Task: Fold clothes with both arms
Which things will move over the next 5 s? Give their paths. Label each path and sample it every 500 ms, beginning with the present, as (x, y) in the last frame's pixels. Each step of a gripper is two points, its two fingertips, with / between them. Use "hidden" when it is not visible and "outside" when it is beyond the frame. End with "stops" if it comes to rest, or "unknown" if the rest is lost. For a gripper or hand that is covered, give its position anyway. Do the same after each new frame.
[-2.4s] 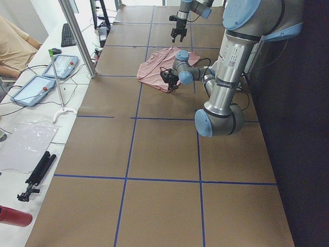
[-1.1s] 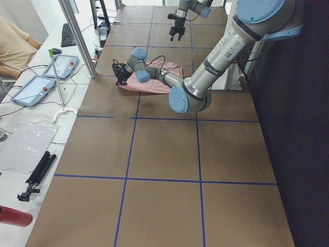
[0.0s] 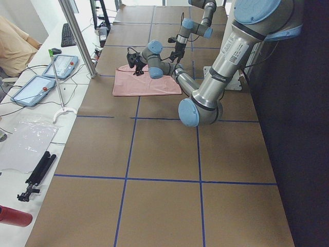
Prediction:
robot's left gripper: (134, 75)/(131, 66) (135, 75)/(132, 66) (135, 76)/(132, 67) (135, 76)/(132, 68) (135, 75)/(133, 67) (139, 78)/(136, 70) (161, 84)/(157, 76) (180, 91)/(174, 83) (184, 95)/(179, 88) (184, 95)/(179, 90) (181, 92)/(181, 92)

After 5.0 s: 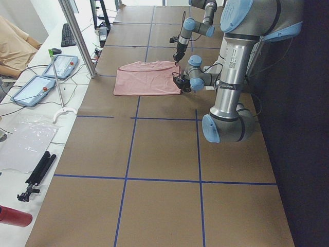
pink shirt: (148, 79) (150, 78) (152, 77) (155, 76) (151, 77) (147, 76) (144, 75) stops
robot's left gripper: (181, 92)/(181, 92) (182, 88)/(181, 88) (187, 74)/(187, 74) (176, 70)/(176, 70) (159, 76)/(159, 75) (135, 86)/(135, 85) (122, 95)/(120, 87) (127, 97)/(127, 86) (118, 119)/(125, 107) (105, 153)/(118, 141) (121, 165)/(132, 148)
robot's right gripper: (176, 65)/(176, 65) (176, 65)/(176, 65) (182, 55)/(182, 55) (169, 51)/(169, 50) (153, 52)/(153, 52) (137, 62)/(137, 62) (122, 60)/(126, 58) (124, 46)/(130, 43) (132, 24)/(135, 21) (142, 7)/(141, 2) (152, 3)/outside

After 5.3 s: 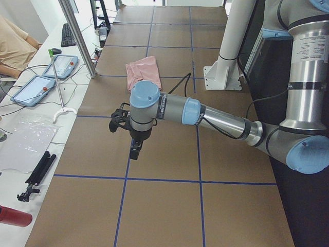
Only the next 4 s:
robot's left gripper: (142, 157)/(147, 138) (148, 169)/(153, 151) (145, 178)/(150, 159) (143, 178)/(149, 160) (144, 176)/(150, 158) stops
robot's right gripper: (155, 4)/outside (155, 4)/(154, 1) (156, 6)/(155, 2) (158, 9)/(157, 5) stops

